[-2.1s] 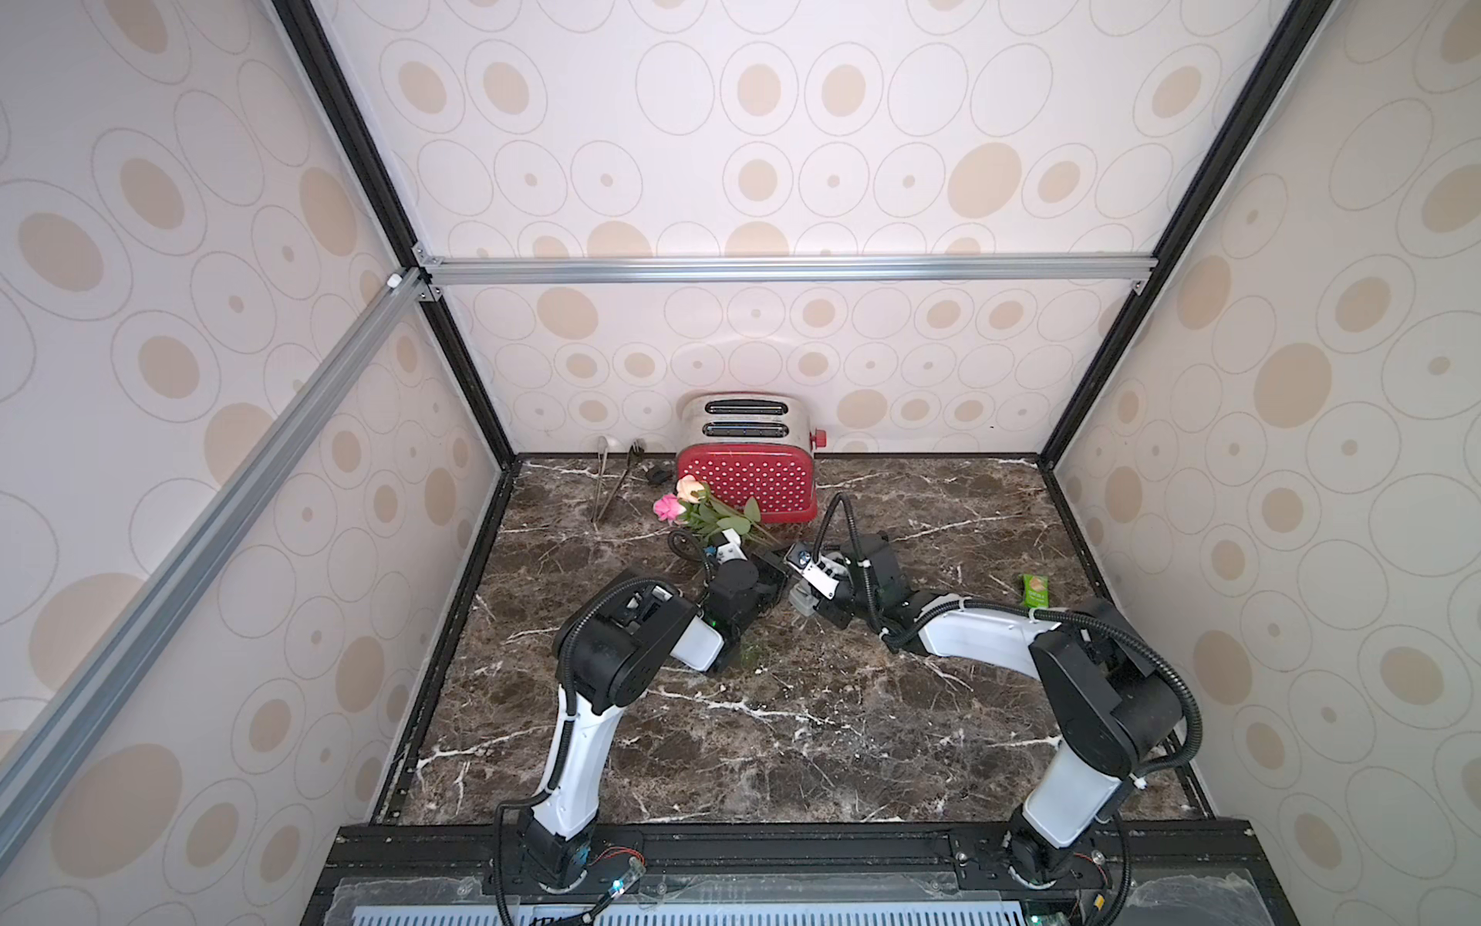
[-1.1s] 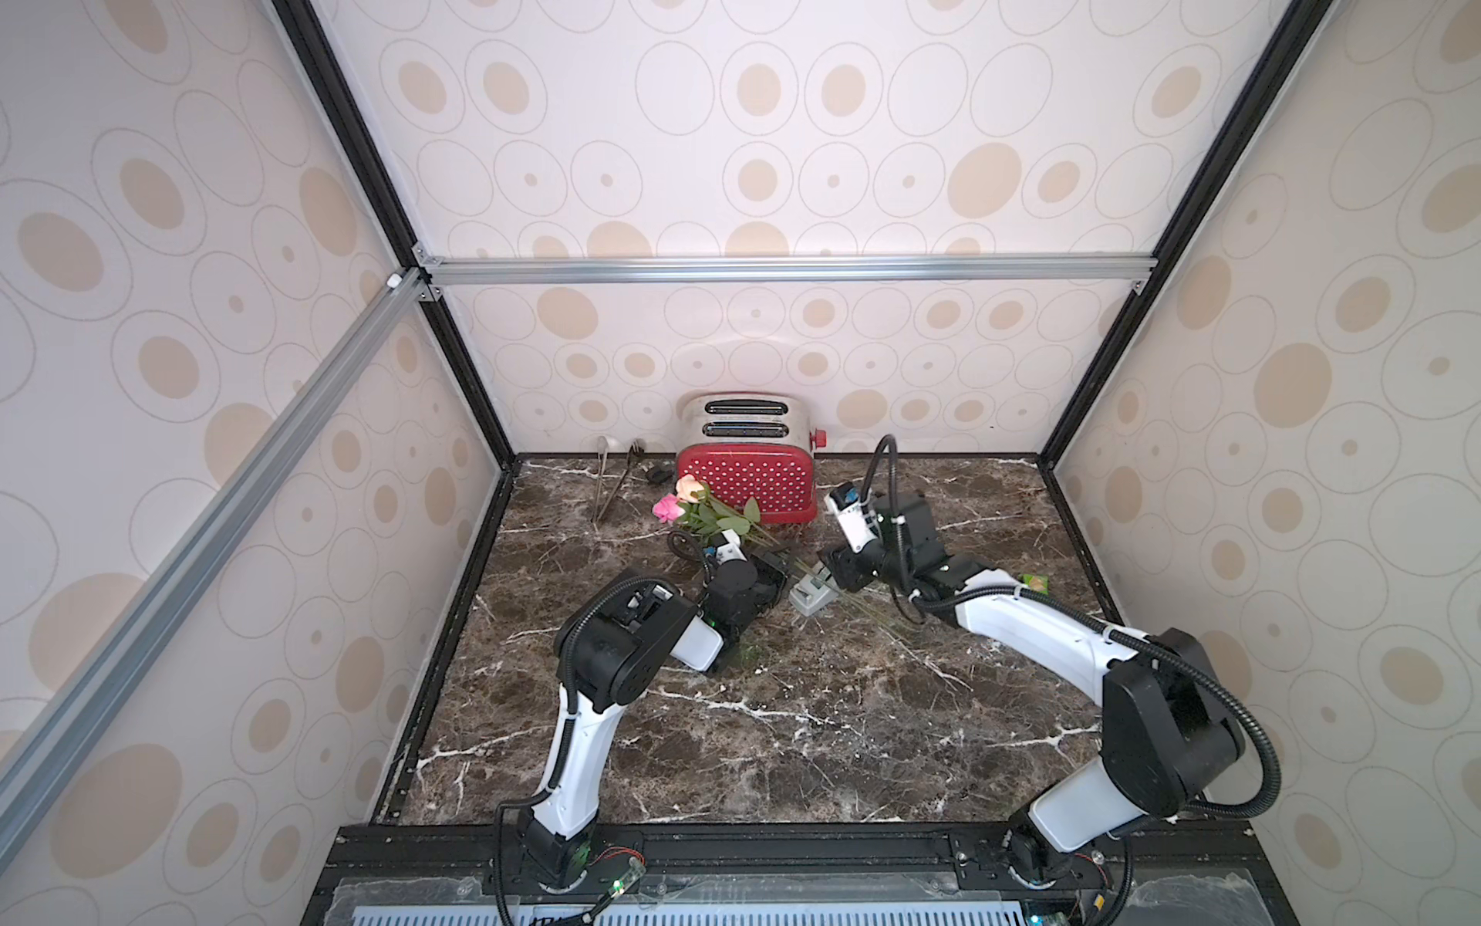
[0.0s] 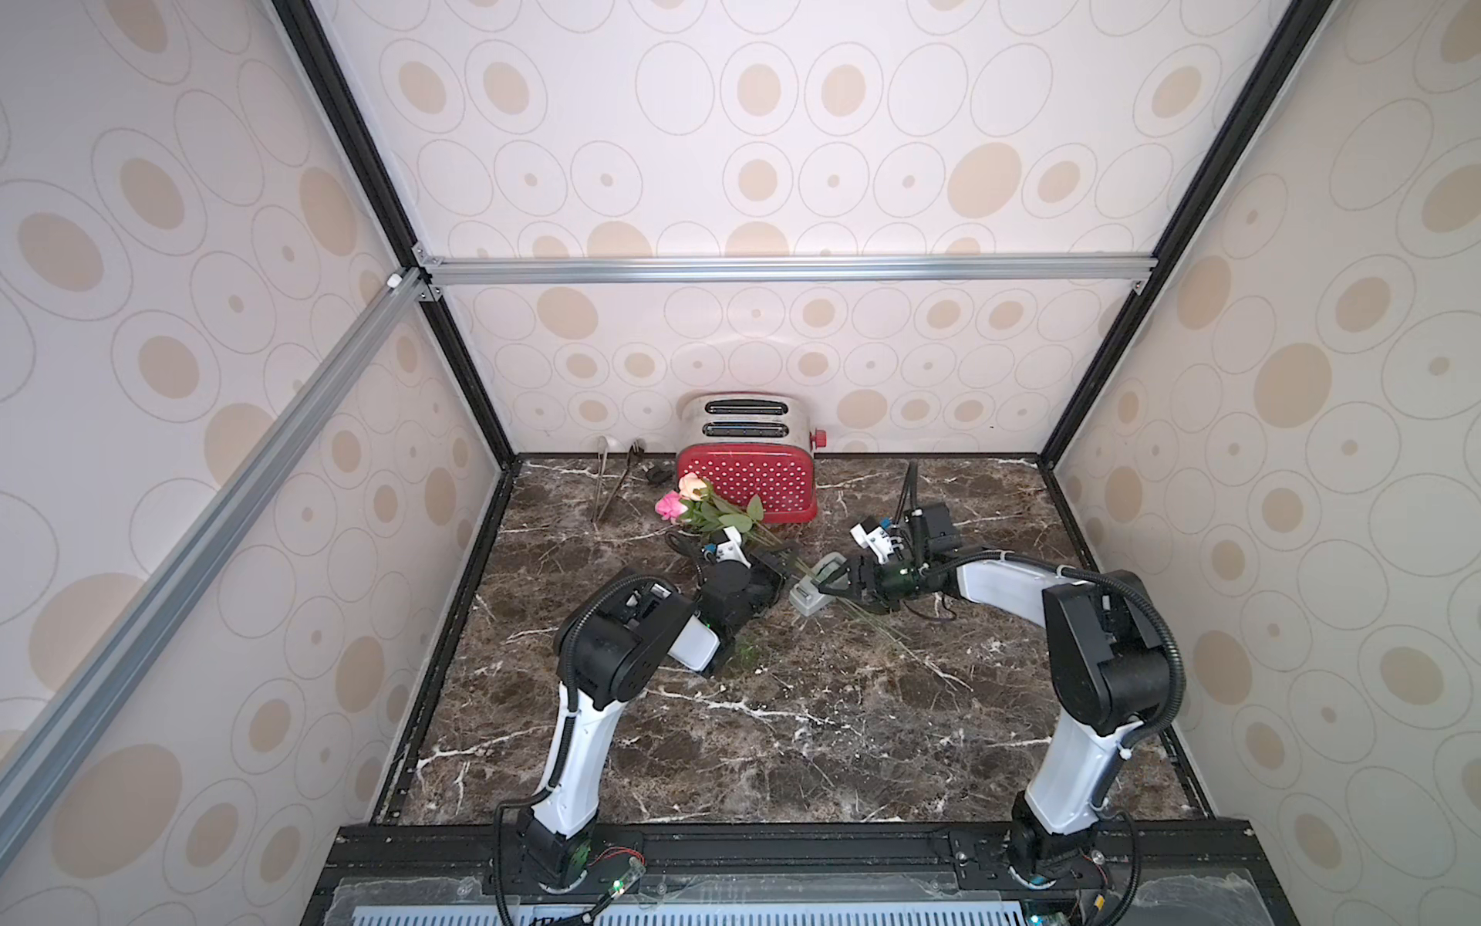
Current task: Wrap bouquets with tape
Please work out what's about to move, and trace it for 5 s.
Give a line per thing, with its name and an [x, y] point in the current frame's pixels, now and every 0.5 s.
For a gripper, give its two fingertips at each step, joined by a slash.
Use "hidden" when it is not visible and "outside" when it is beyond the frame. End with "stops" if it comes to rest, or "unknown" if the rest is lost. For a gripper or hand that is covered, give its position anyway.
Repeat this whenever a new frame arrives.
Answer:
right gripper: [824, 593]/[819, 586] [826, 593]/[821, 586] [826, 595]/[822, 588] [827, 598]/[823, 591] [819, 600]/[817, 593] [820, 605]/[817, 598] [823, 609]/[819, 602] [821, 619]/[816, 612] [817, 622]/[812, 616] [818, 611]/[813, 604] [825, 590]/[820, 583]

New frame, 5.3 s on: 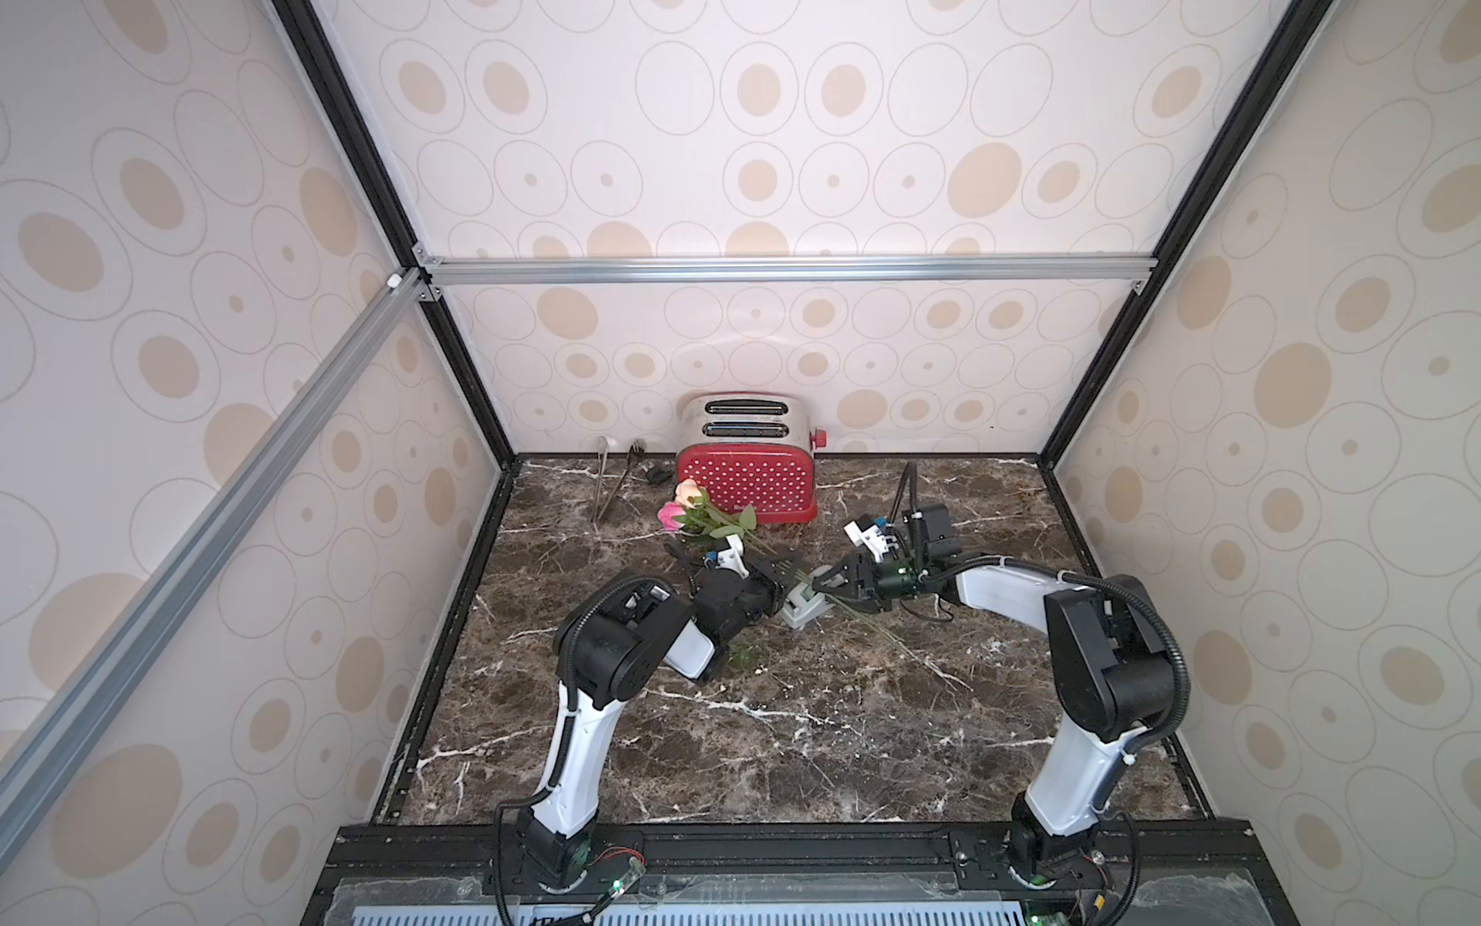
right gripper: [819, 590]/[815, 583] [821, 593]/[817, 581] [820, 594]/[815, 584] [818, 596]/[813, 588] [812, 602]/[809, 595] [806, 612]/[803, 605] [808, 630]/[803, 623] [805, 628]/[801, 621] [803, 622]/[801, 615] [809, 626]/[804, 619] [804, 635]/[800, 628]

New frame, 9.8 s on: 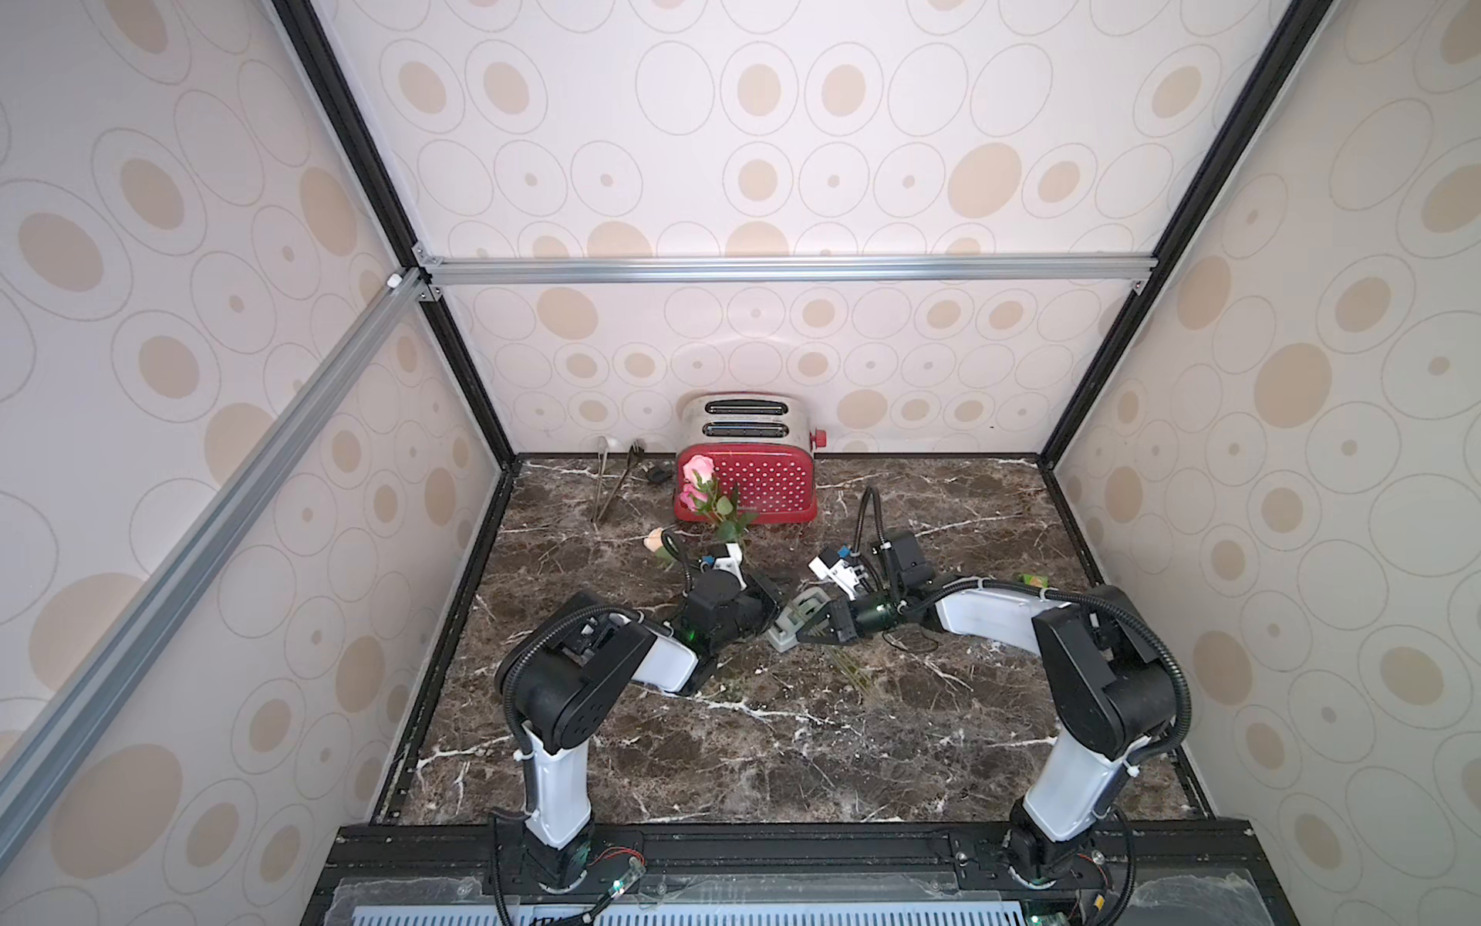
right gripper: [801, 639]/[796, 632] [810, 639]/[805, 632] [805, 662]/[801, 655] [796, 625]/[791, 618] [801, 648]/[796, 641] [801, 653]/[796, 646] [787, 659]/[782, 652] [794, 642]/[789, 635] [785, 662]/[783, 655] stops

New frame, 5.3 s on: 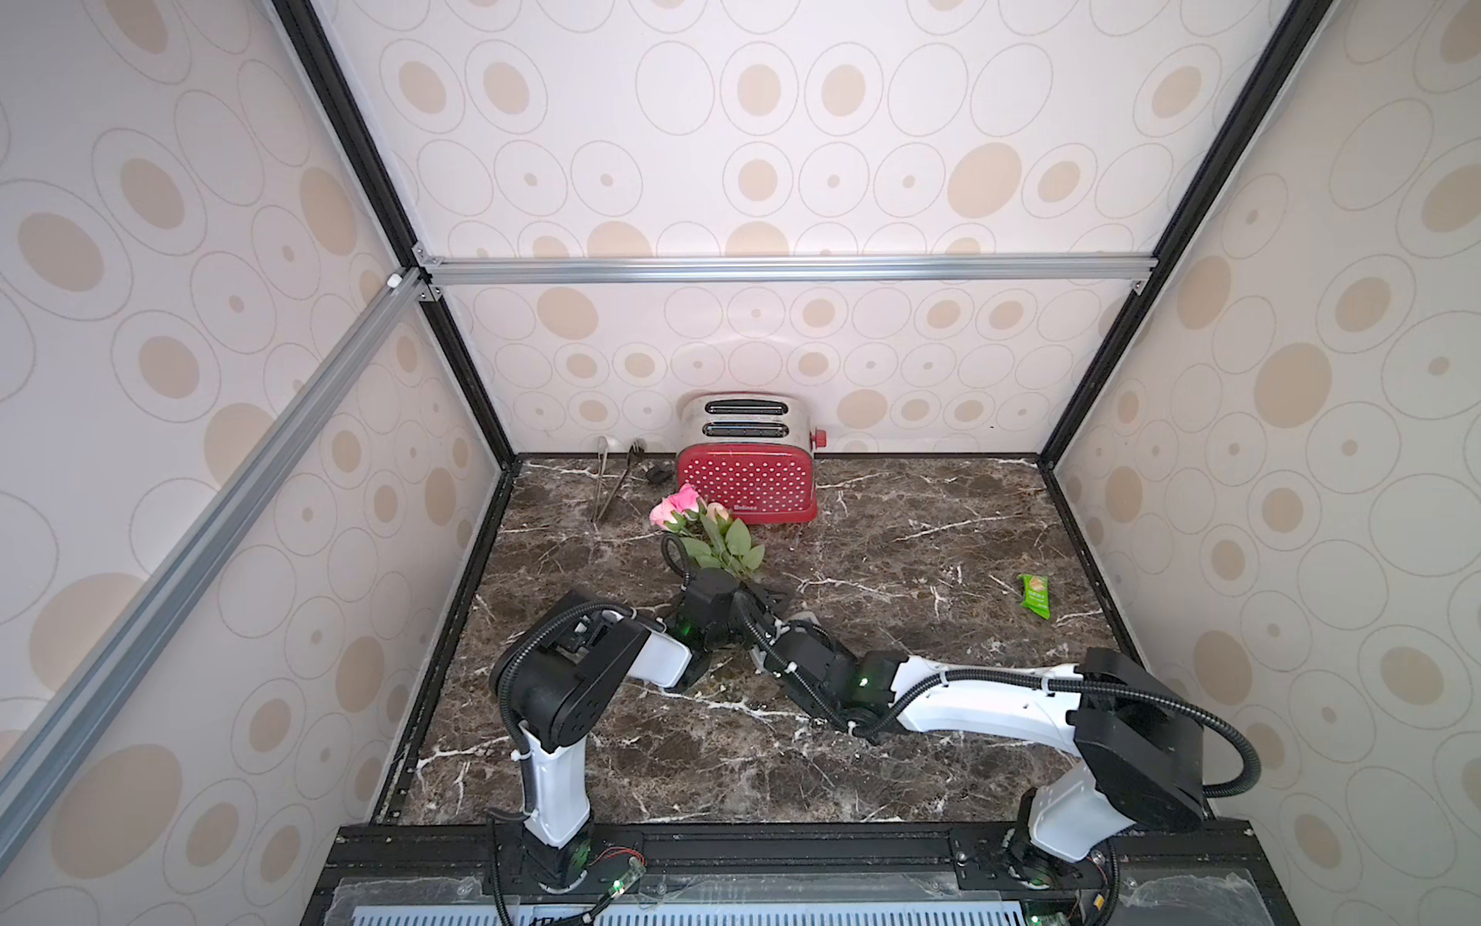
left gripper: [761, 613]/[754, 607] [759, 611]/[752, 604] [761, 607]/[754, 600] [759, 607]/[752, 600] [752, 611]/[745, 604] [756, 609]/[749, 602] [757, 607]/[750, 600] [759, 607]/[752, 600] [757, 609]/[750, 600] [755, 607]/[744, 587] [750, 611]/[731, 581]

